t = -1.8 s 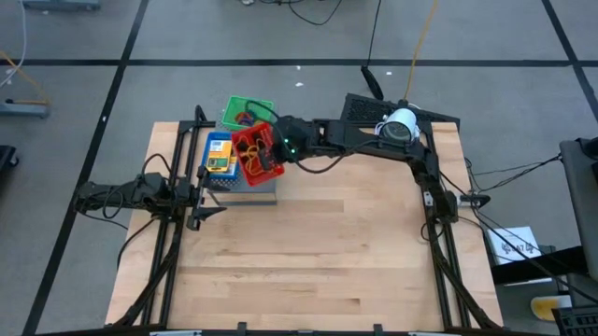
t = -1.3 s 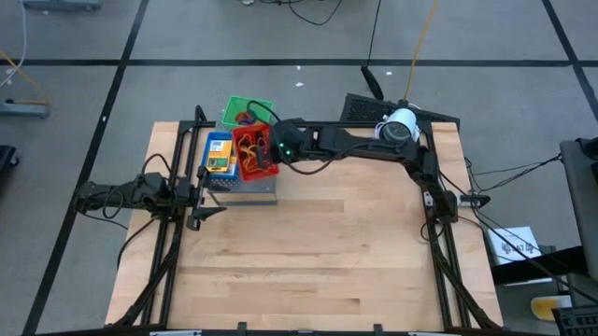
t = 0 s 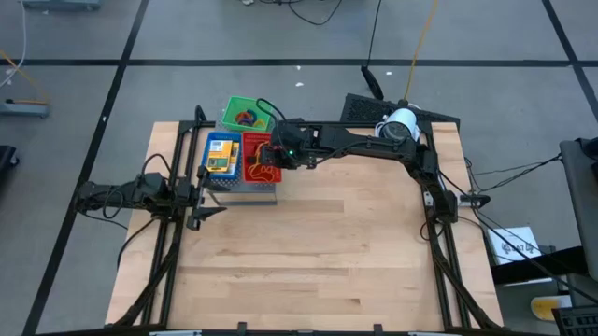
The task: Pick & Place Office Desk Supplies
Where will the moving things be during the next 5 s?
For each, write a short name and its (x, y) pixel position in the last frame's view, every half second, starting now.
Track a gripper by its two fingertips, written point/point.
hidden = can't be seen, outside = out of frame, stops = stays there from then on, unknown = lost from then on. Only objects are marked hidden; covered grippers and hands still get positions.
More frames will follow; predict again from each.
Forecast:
red plastic basket with cables: (262, 157) (258, 150) (249, 142) (243, 142) (243, 147) (254, 148) (259, 152) stops
robot's right gripper: (273, 162)/(273, 162) (269, 158)/(269, 158) (265, 148)/(265, 148) (247, 153)/(247, 153) (256, 156)/(256, 156) (267, 159)/(267, 159) (273, 161)/(273, 161) (272, 162)/(272, 162) (269, 162)/(269, 162) stops

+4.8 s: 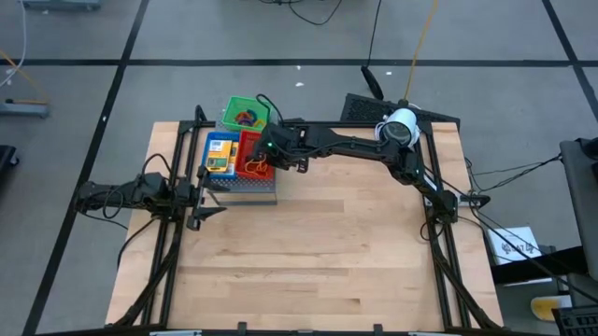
robot's right gripper: (268, 162)/(269, 162) (266, 161)/(271, 163) (263, 160)/(270, 162) (263, 160)/(273, 163) (267, 157)/(278, 160) (269, 149)/(282, 153) (292, 138)/(307, 136) (317, 168)/(323, 157) (346, 191)/(347, 177) (358, 197)/(359, 184) (364, 196)/(366, 183)

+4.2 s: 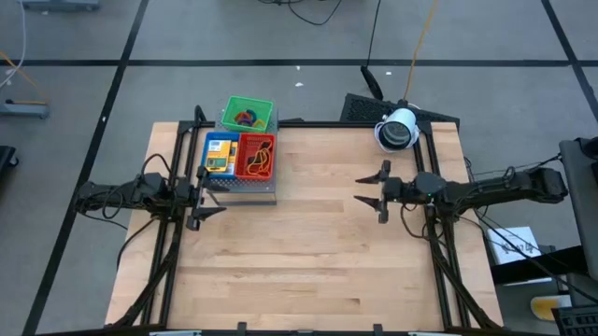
robot's right gripper: (352, 194)/(354, 180) (360, 196)/(362, 182) (367, 196)/(369, 183) stops

